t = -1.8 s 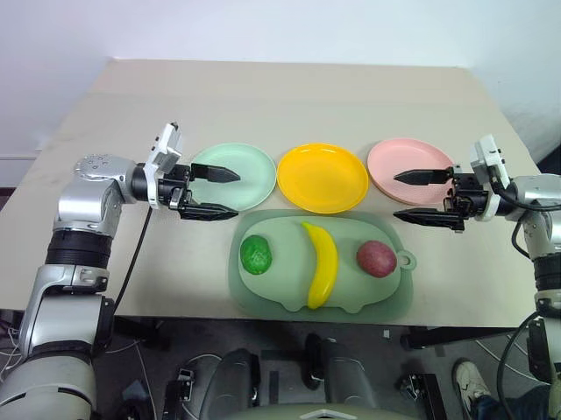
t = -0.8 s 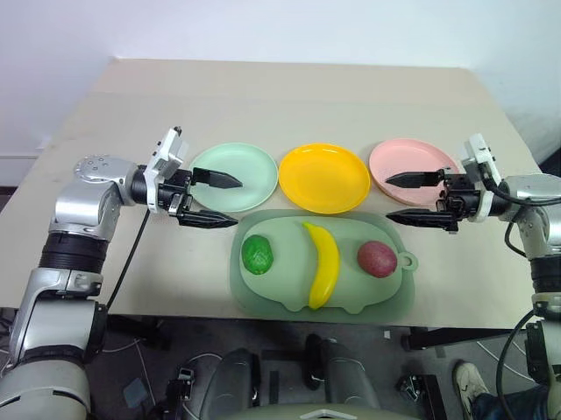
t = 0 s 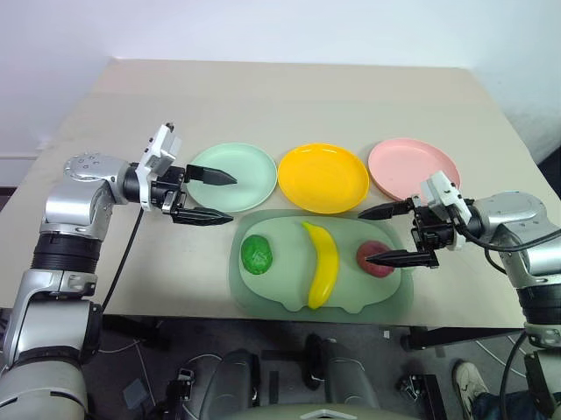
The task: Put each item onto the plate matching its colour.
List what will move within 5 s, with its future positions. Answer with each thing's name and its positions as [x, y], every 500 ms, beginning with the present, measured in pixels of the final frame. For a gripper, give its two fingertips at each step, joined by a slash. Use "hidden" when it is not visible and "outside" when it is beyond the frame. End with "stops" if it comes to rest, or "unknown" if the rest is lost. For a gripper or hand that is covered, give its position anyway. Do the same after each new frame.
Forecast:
dark red round fruit: [376, 259] [376, 259] [377, 260] [375, 219] [391, 172] [402, 165] [402, 171] stops
right gripper: [358, 216]/[365, 259] [357, 234]/[366, 276] [359, 241]/[368, 277] [364, 201]/[365, 235] [389, 155]/[375, 182] [405, 145]/[382, 169] [383, 141]/[366, 172] [343, 172]/[336, 207] [325, 198]/[315, 228] [323, 206]/[306, 228] [323, 214]/[302, 232]

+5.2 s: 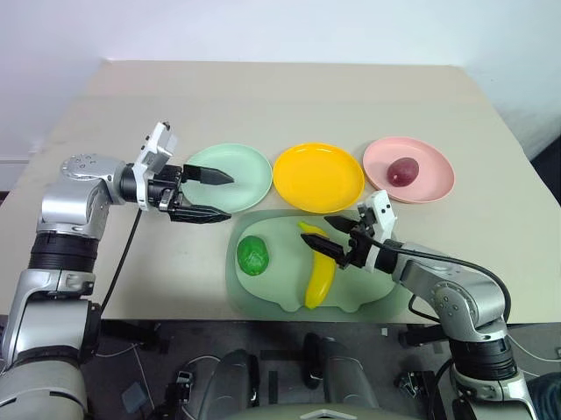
yellow banana: [322, 264] [322, 264] [322, 255] [324, 238] [325, 222] [330, 200] [334, 186] [330, 177] stops
left gripper: [234, 181]/[232, 215] [235, 177]/[233, 212] [235, 175]/[233, 210] [235, 175]/[233, 209] [234, 174]/[232, 208] [234, 174]/[232, 209] [233, 175]/[232, 210] [233, 176]/[232, 211] [235, 178]/[235, 213] [241, 183]/[242, 217] [246, 198]/[247, 233]
right gripper: [323, 217]/[301, 234] [327, 225]/[301, 242] [327, 220]/[303, 235] [325, 204]/[303, 217] [323, 189]/[303, 200] [333, 172]/[312, 180] [340, 160]/[318, 168] [342, 148]/[316, 164] [339, 150]/[323, 177] [356, 203]/[355, 238] [369, 212]/[372, 251]

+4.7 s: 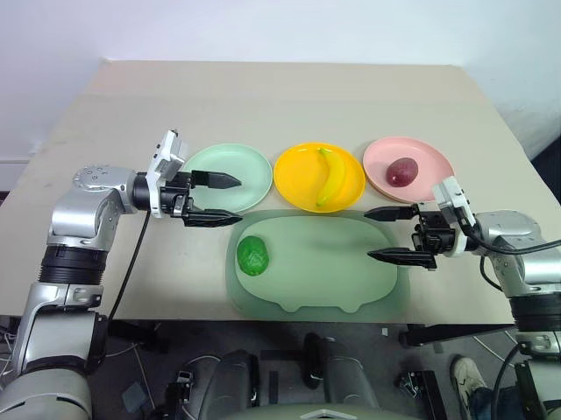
green lime: [252, 255] [252, 255] [254, 255] [256, 255] [258, 256] [256, 248] [232, 203] [216, 178] stops
left gripper: [242, 184]/[243, 218] [249, 207]/[250, 242] [251, 227]/[253, 266] [254, 233]/[257, 273] [258, 235]/[262, 272] [255, 229]/[260, 263] [227, 188]/[239, 215] [207, 162]/[226, 185] [208, 154]/[226, 178] [222, 165]/[233, 196] [246, 196]/[247, 231]
right gripper: [363, 214]/[366, 254] [373, 210]/[376, 249] [378, 206]/[381, 245] [377, 204]/[380, 242] [380, 201]/[383, 240] [383, 194]/[386, 235] [385, 180]/[383, 217] [387, 170]/[381, 205] [387, 170]/[381, 205] [384, 175]/[383, 213] [387, 183]/[391, 222]

